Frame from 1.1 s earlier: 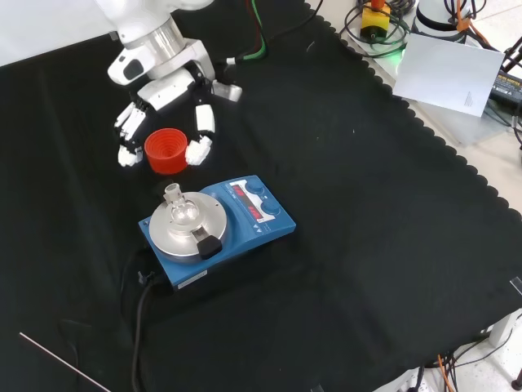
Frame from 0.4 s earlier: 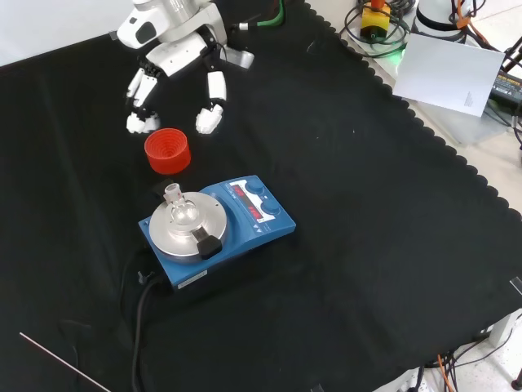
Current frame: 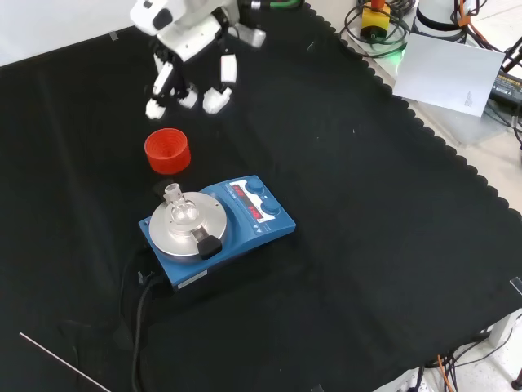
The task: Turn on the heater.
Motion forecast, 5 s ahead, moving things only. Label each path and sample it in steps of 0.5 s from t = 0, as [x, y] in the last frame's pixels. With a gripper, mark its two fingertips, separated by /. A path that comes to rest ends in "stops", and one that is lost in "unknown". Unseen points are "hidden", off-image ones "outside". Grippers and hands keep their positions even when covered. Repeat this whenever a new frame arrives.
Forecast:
white three-fingered robot gripper: [210, 109]/[154, 114] [231, 88]/[181, 100] [242, 82]/[216, 102] [252, 92]/[225, 118] [261, 102]/[234, 134] [272, 110]/[246, 146] [283, 121]/[258, 158] [288, 132]/[265, 169] [293, 142]/[270, 180] [294, 149]/[271, 187] [292, 153]/[269, 191]

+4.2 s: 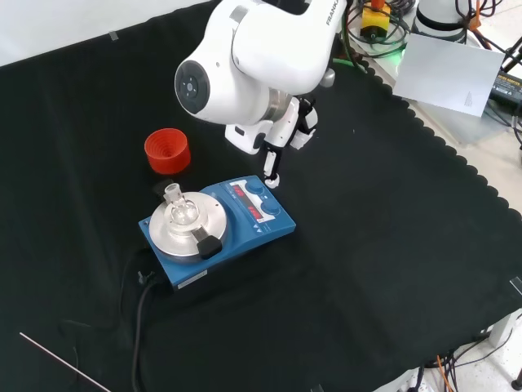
white three-fingered robot gripper: [295, 146]/[272, 185] [293, 150]/[270, 188] [291, 154]/[268, 192] [289, 158]/[267, 196] [288, 160]/[266, 197] [289, 160]/[267, 198] [290, 162]/[269, 199] [292, 163]/[271, 202] [294, 167]/[272, 204] [294, 167]/[275, 204] [287, 151]/[267, 189]

